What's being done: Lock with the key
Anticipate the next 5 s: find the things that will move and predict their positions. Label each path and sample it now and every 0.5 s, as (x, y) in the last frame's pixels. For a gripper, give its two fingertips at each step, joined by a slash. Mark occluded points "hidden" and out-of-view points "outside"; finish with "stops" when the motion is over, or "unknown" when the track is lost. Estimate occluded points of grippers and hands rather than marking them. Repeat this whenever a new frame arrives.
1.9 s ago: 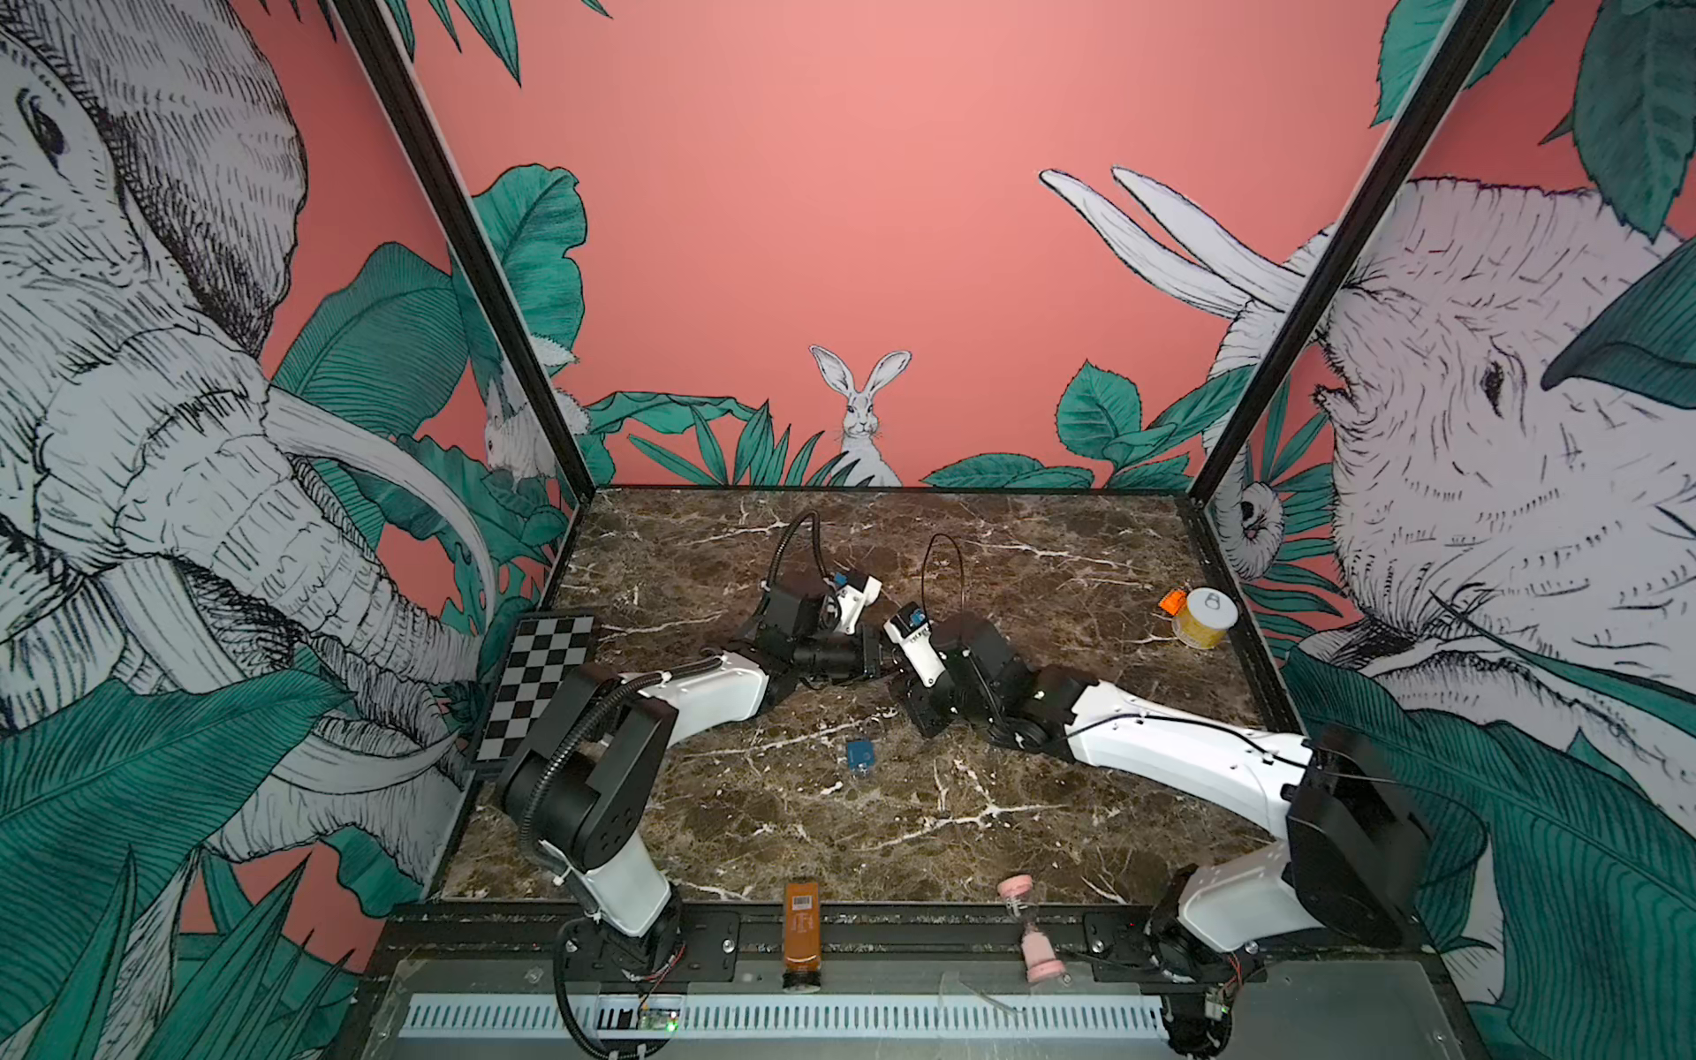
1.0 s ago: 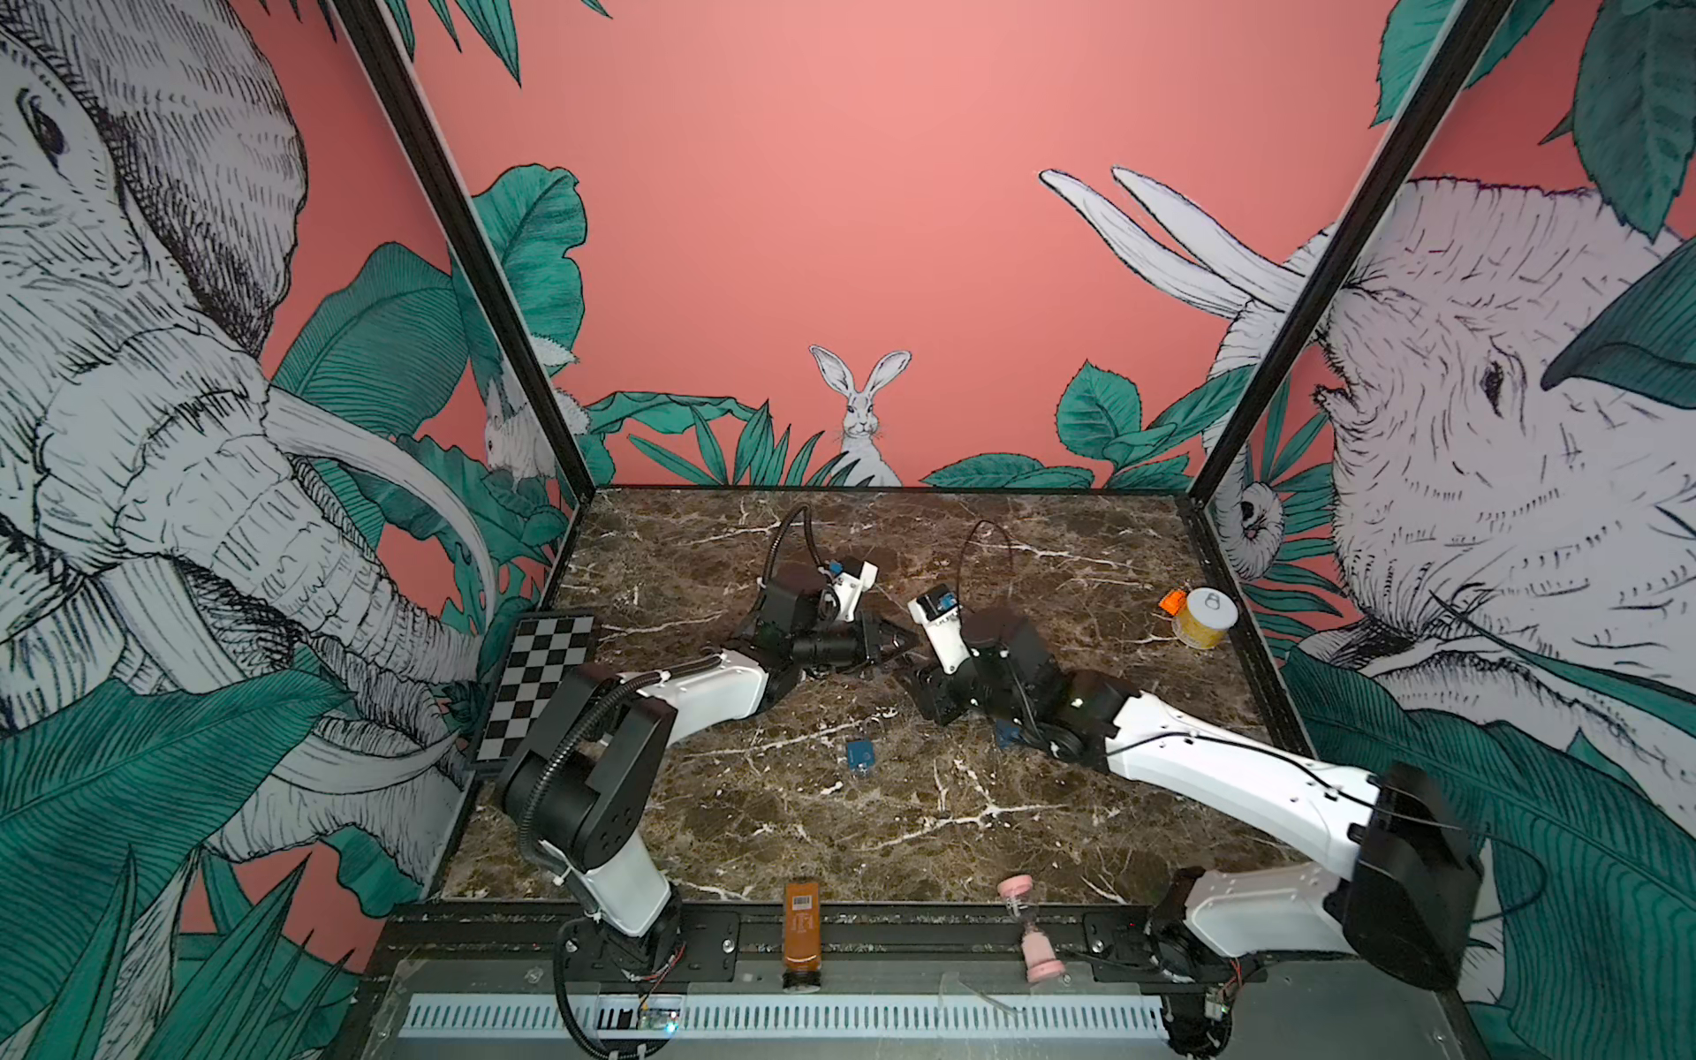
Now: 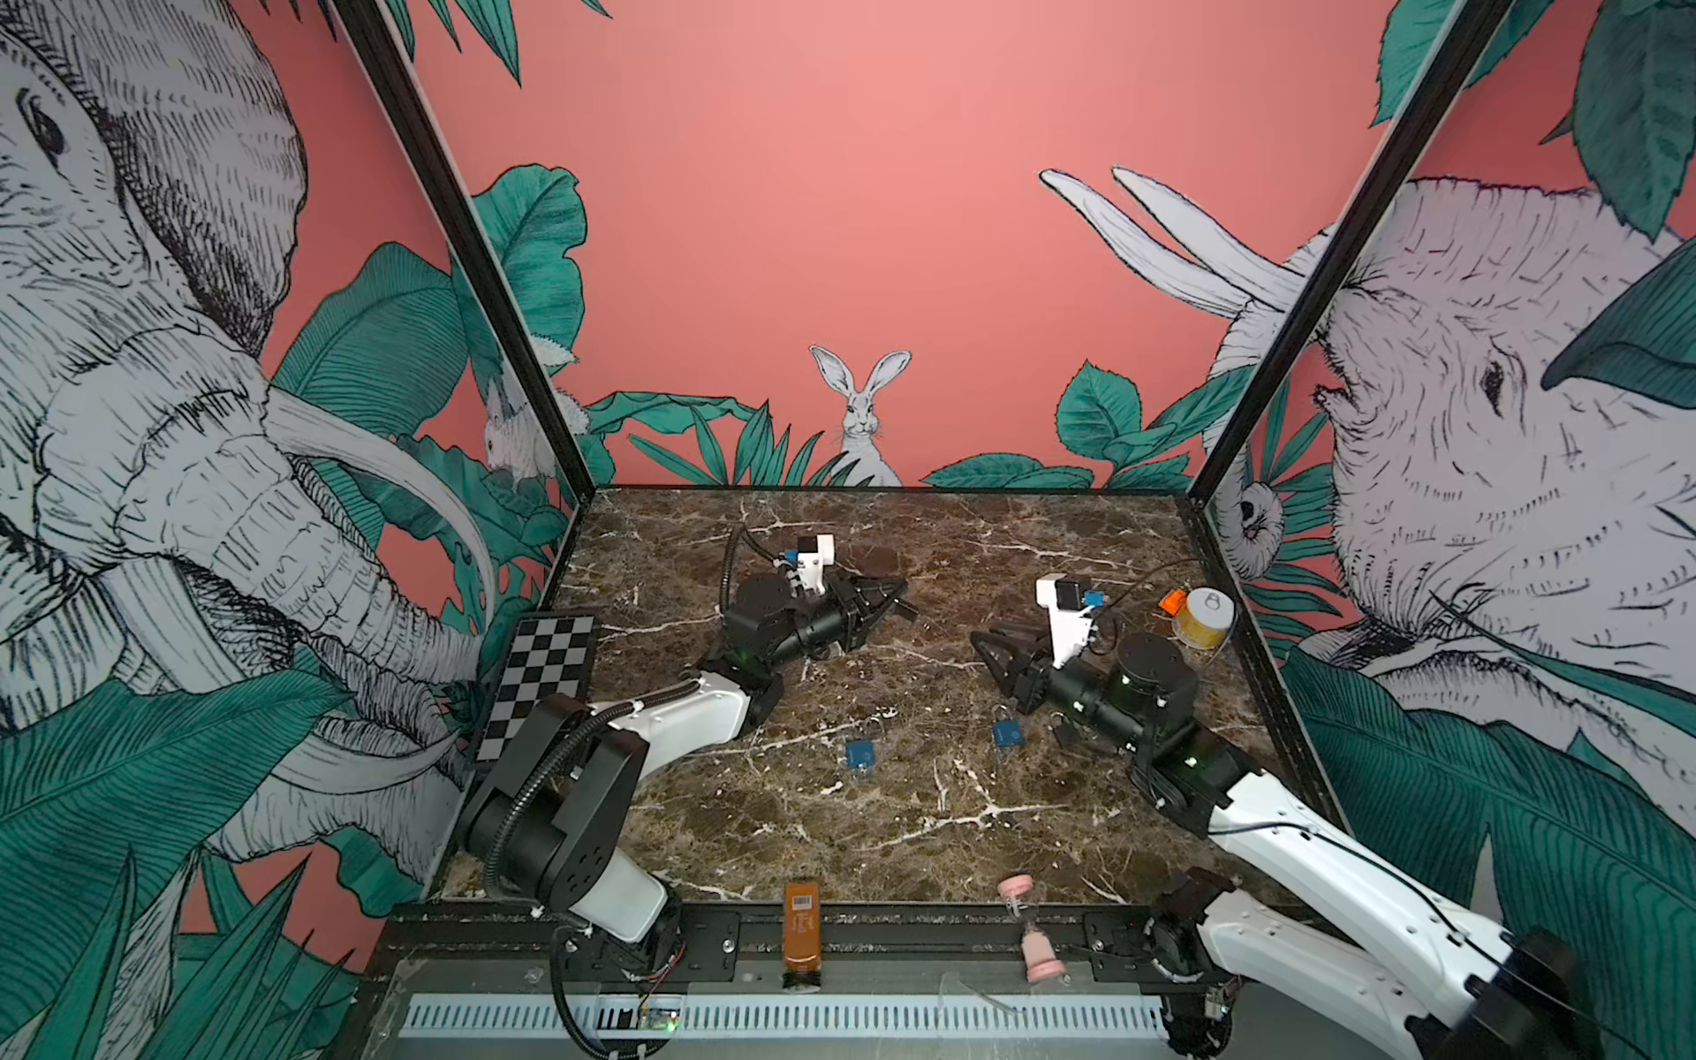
black padlock: (901, 609) (903, 612) (905, 612) (906, 614) (906, 615) (906, 615) (904, 615) (919, 626) (941, 641) (946, 641) (953, 630)
robot's left gripper: (905, 584)/(905, 583) (907, 590)/(907, 589) (907, 590)/(907, 589) (907, 591)/(908, 589) (910, 593)/(910, 592) (911, 594)/(911, 592) (909, 592)/(909, 591) (874, 581)/(892, 565) (927, 569)/(933, 574) (939, 605)/(942, 611) (941, 608)/(943, 612)
robot's right gripper: (970, 636)/(985, 628) (939, 616)/(951, 607) (904, 632)/(914, 624) (908, 626)/(918, 618) (908, 623)/(919, 615) (905, 624)/(913, 618) (902, 622)/(906, 619) (928, 616)/(931, 615) (940, 645)/(941, 647) (945, 645)/(947, 647) (958, 632)/(958, 633)

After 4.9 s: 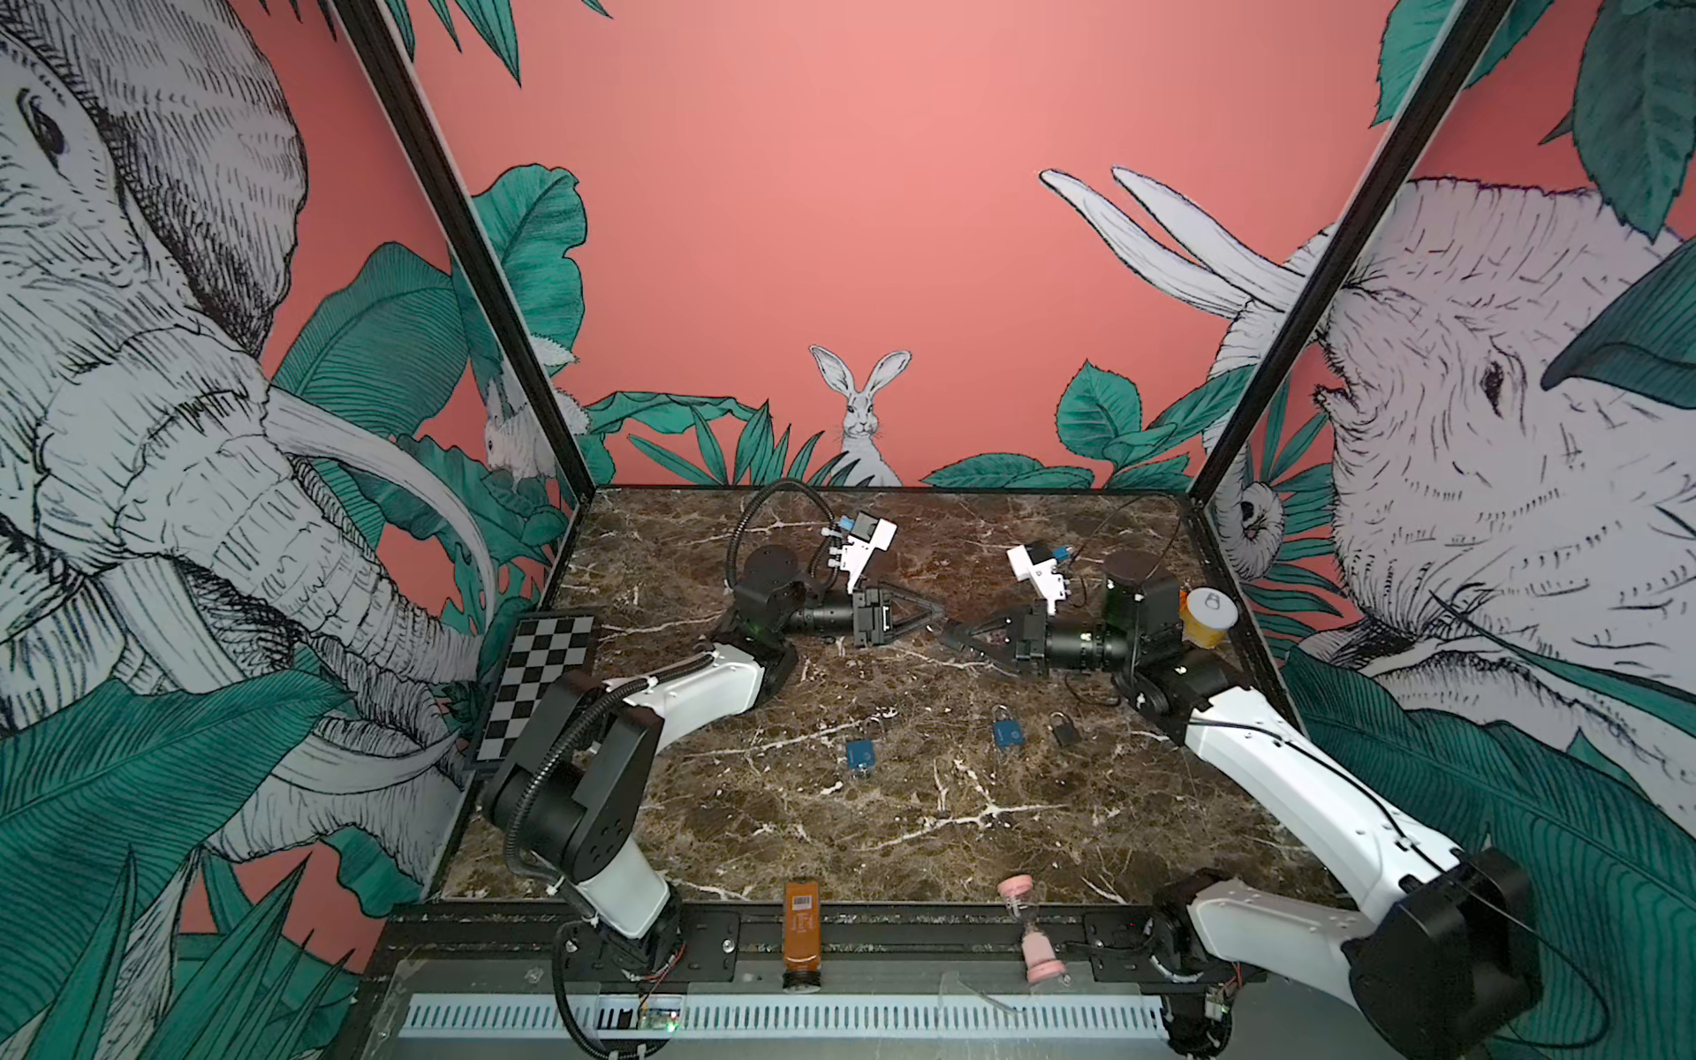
black padlock: (954, 631) (951, 628) (951, 626) (951, 625) (953, 624) (958, 619) (961, 610) (960, 601) (962, 611) (970, 631) (990, 651)
robot's right gripper: (955, 635)/(956, 636) (959, 630)/(960, 631) (963, 630)/(964, 632) (966, 628)/(967, 629) (967, 626)/(969, 627) (969, 620)/(971, 621) (972, 612)/(973, 612) (965, 602)/(966, 603) (954, 597)/(955, 598) (977, 641)/(978, 641) (987, 645)/(989, 646)

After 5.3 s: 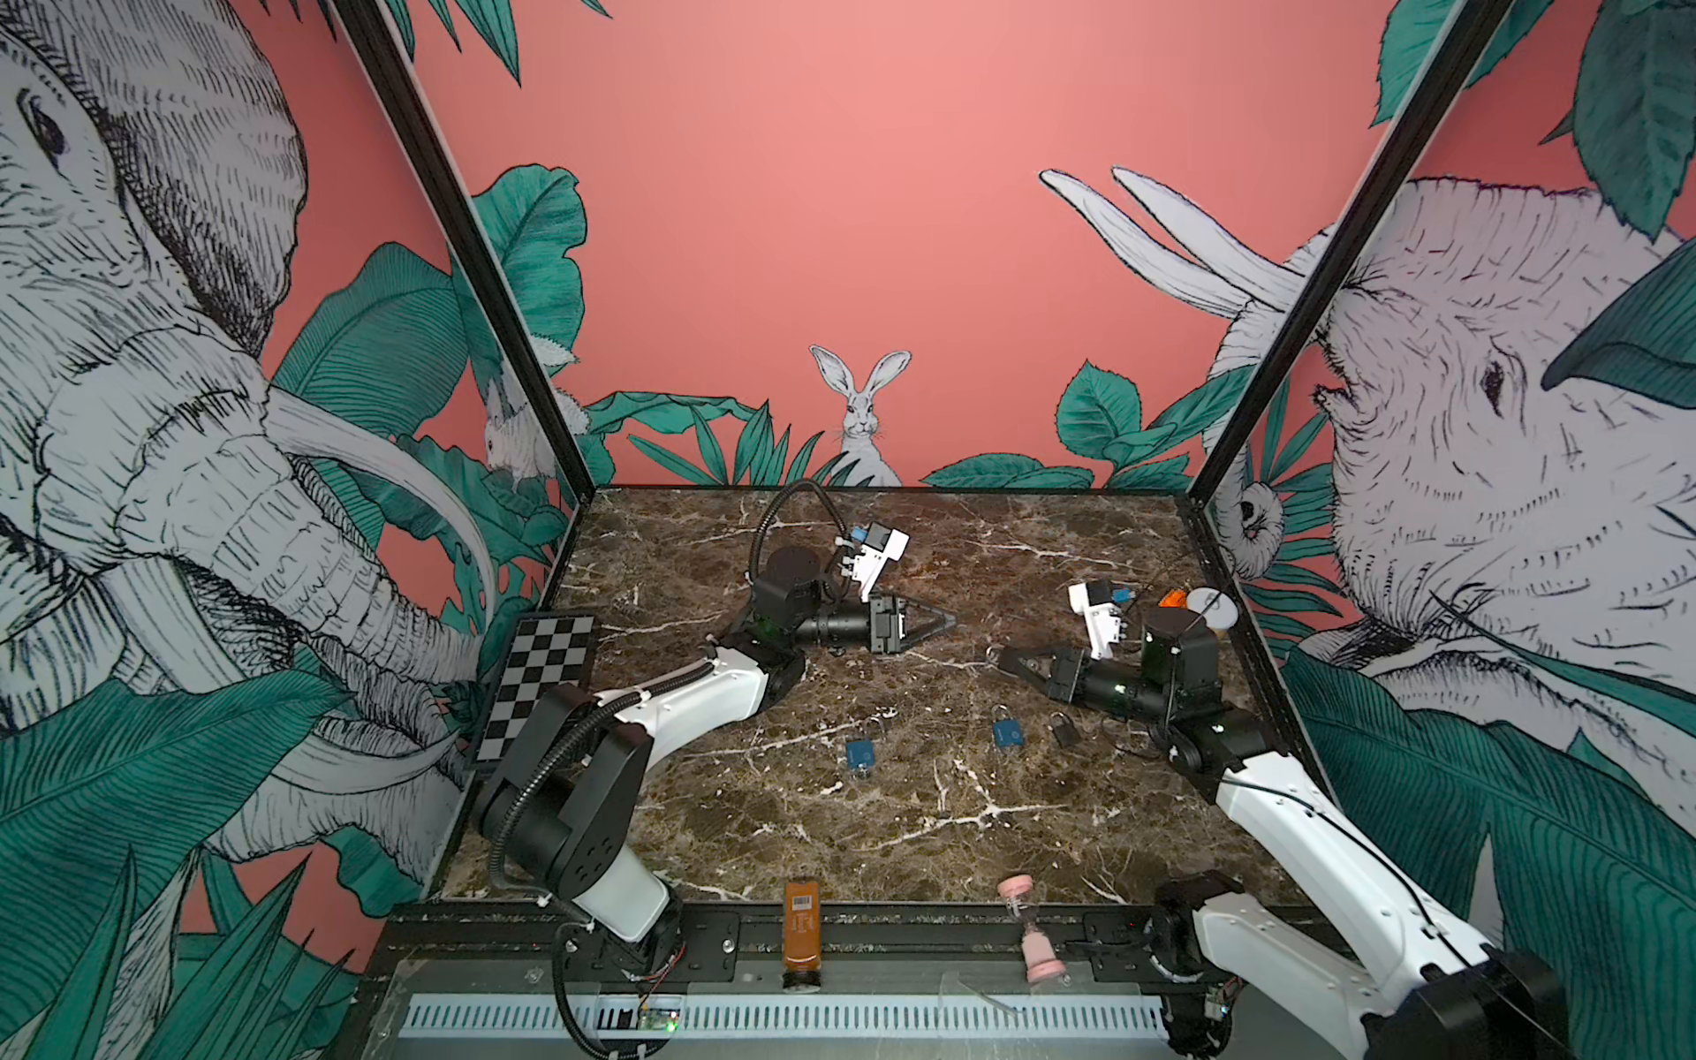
black padlock: (1007, 657) (1020, 665) (1020, 668) (1007, 641) stops
robot's left gripper: (948, 620)/(955, 623) (944, 619)/(953, 620) (947, 616)/(957, 618) (961, 620)/(968, 622) (987, 636)/(990, 638) (996, 632)/(996, 632) (995, 622)/(995, 621) (990, 616)/(990, 615) (998, 625)/(1001, 624) (1009, 637)/(1011, 638) (1008, 637)/(1010, 638)
robot's right gripper: (1009, 657)/(1011, 658) (1019, 664)/(1021, 665) (1018, 665)/(1020, 666) (1012, 642)/(1013, 643) stops

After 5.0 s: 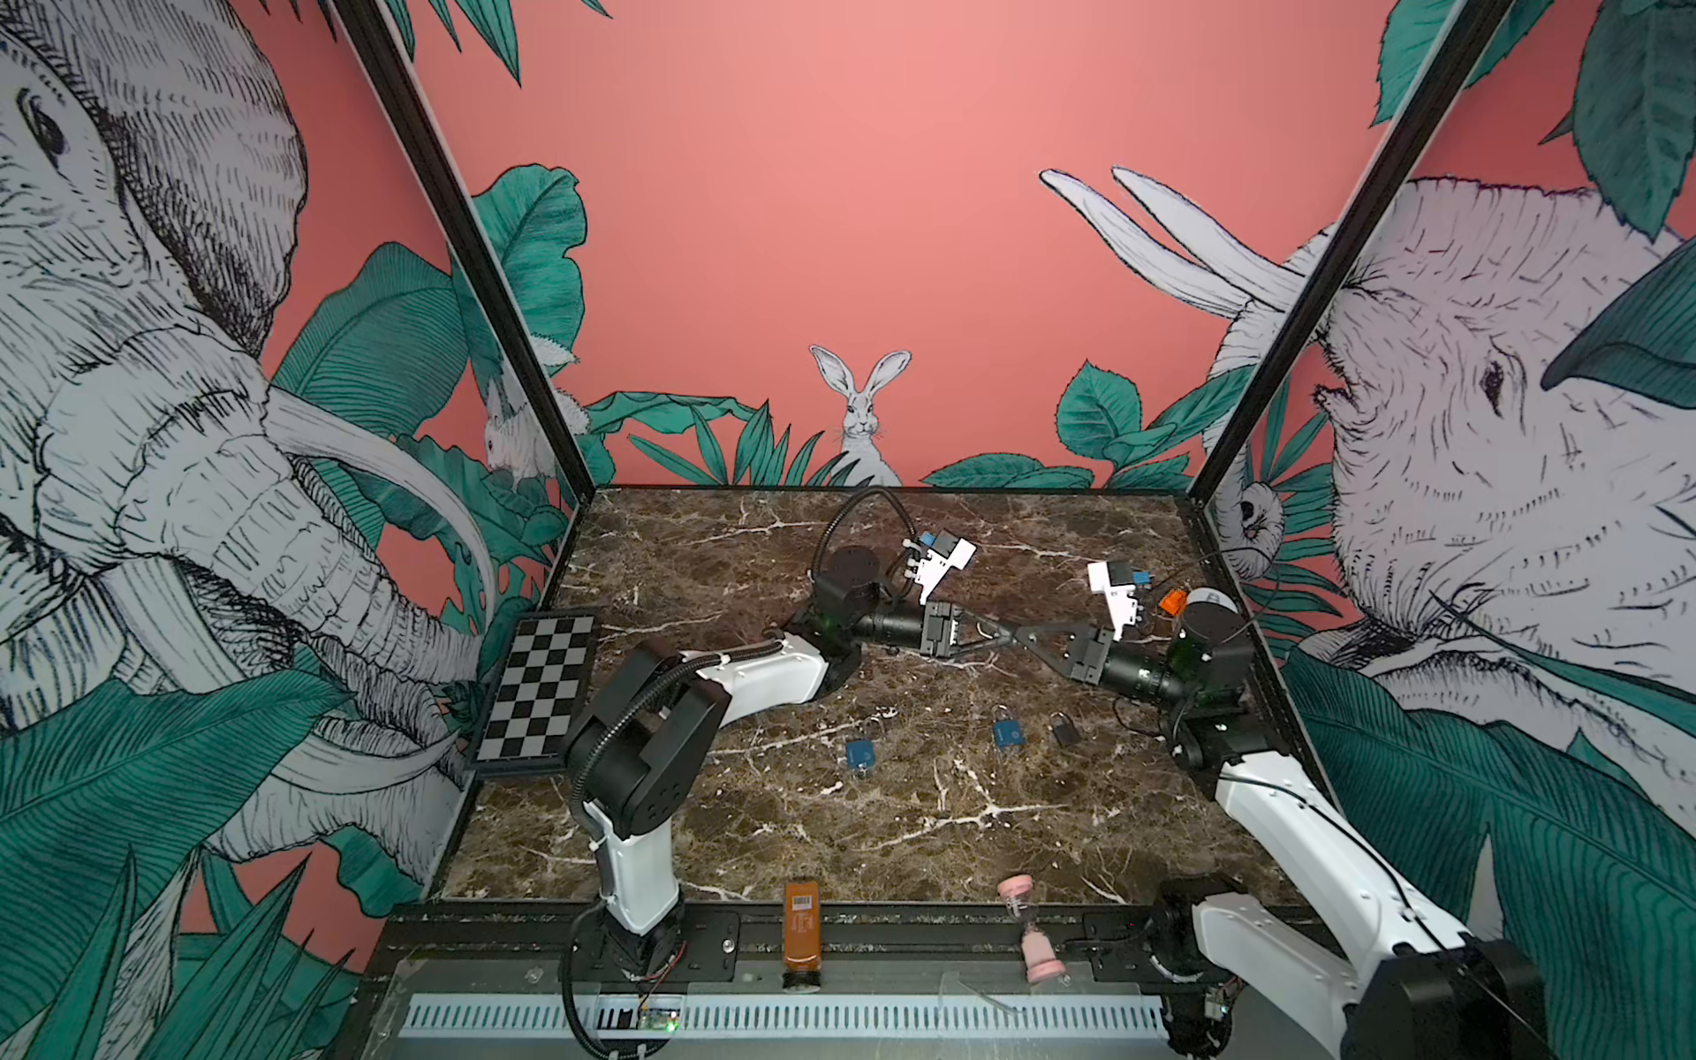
black padlock: (1002, 631) (998, 631) (996, 627) (994, 620) (989, 618) (979, 608) (941, 695) (935, 743) stops
small silver key: (1023, 636) (1021, 638) (1019, 636) (1018, 631) (1019, 634) (1022, 640) (1039, 670) hidden hidden hidden hidden
robot's left gripper: (1008, 637)/(1010, 638) (1009, 635)/(1010, 635) (1008, 624)/(1009, 625) (1007, 622)/(1008, 622) (1007, 622)/(1008, 622) (985, 598)/(986, 598) (936, 702)/(941, 704) (948, 735)/(951, 737) (943, 743)/(946, 746) (937, 741)/(947, 748) (929, 718)/(949, 736)
robot's right gripper: (1017, 635)/(1017, 635) (1015, 637)/(1016, 638) (1019, 637)/(1021, 639) (1020, 635)/(1021, 635) (1022, 637)/(1022, 637) (1030, 648)/(1030, 648) (1024, 690)/(1024, 690) (990, 727)/(990, 727) (965, 724)/(965, 724) (956, 718)/(957, 719) (952, 712)/(968, 719)

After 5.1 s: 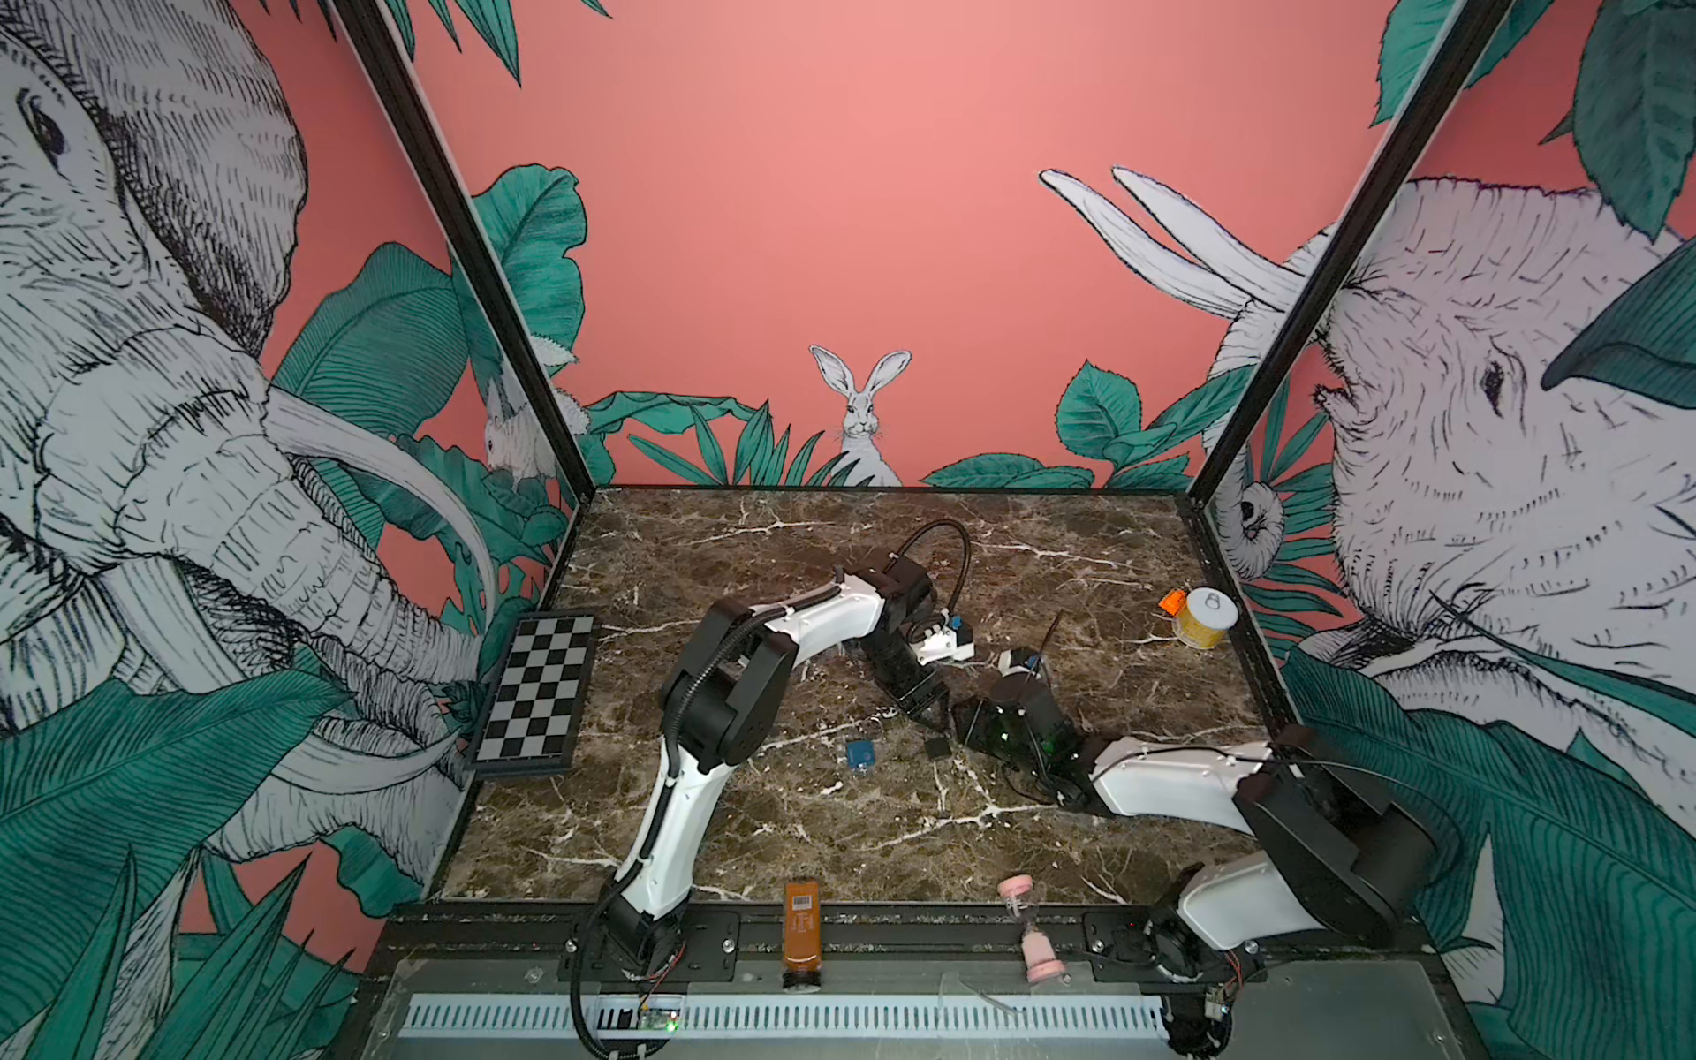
robot's left gripper: (922, 709)/(946, 730) (868, 612)/(912, 646) (817, 604)/(874, 623) (801, 627)/(855, 630) (796, 637)/(850, 637) (803, 638)/(854, 638) (784, 643)/(832, 636) (769, 646)/(815, 635) stops
robot's right gripper: (953, 709)/(971, 717) (959, 700)/(984, 707) (945, 676)/(970, 678) (904, 692)/(933, 688) (887, 708)/(915, 702) (872, 719)/(909, 710) (862, 736)/(895, 727) (836, 739)/(866, 729) (843, 749)/(876, 738) (845, 761)/(875, 750) (848, 761)/(874, 753)

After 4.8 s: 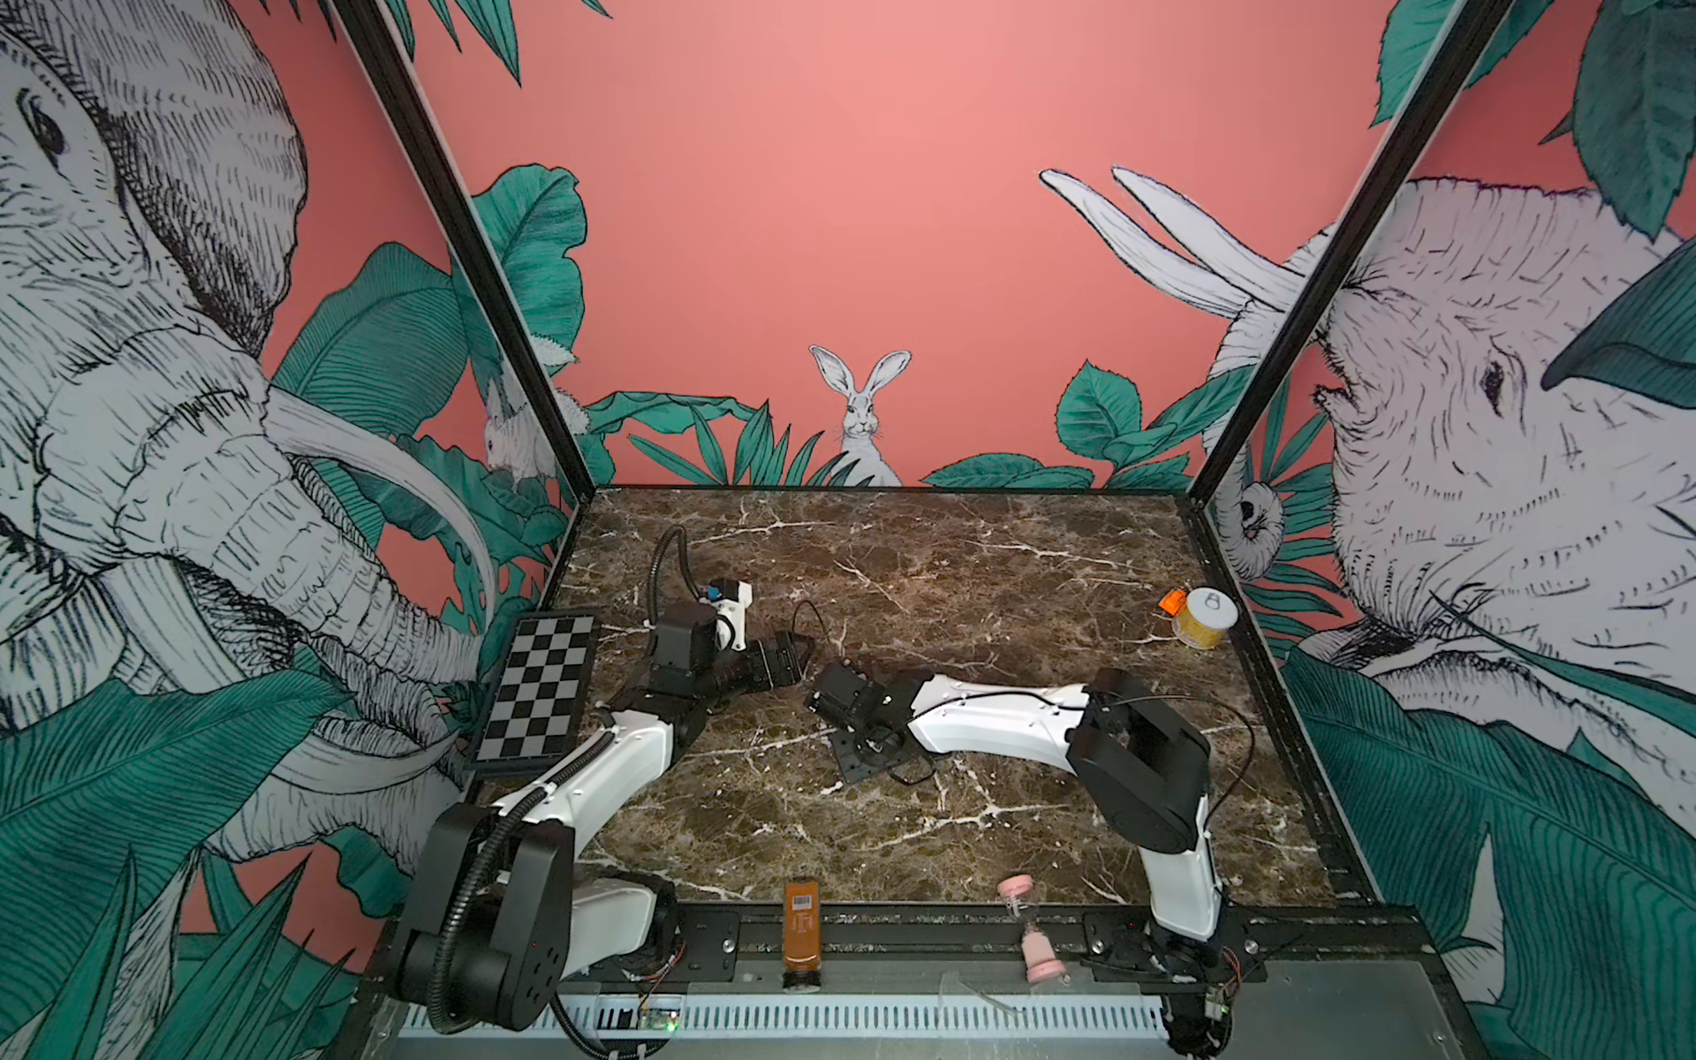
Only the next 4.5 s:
blue padlock: hidden hidden hidden (870, 717) (877, 712) (883, 707) (893, 668) (906, 588) (920, 596) (922, 604)
robot's left gripper: (766, 654)/(812, 644) (777, 656)/(817, 645) (804, 664)/(839, 654) (843, 666)/(866, 659) (872, 671)/(883, 667) (890, 669)/(891, 669) (891, 648)/(892, 647) (897, 563)/(898, 561) (909, 569)/(909, 567) (913, 577)/(913, 575)
robot's right gripper: (847, 761)/(875, 752) (851, 759)/(871, 752) (872, 750)/(888, 739) (862, 724)/(876, 708) (870, 718)/(885, 702) (874, 716)/(889, 701) (914, 674)/(953, 652) (985, 639)/(1021, 616) (976, 650)/(1007, 626) (984, 650)/(1005, 634)

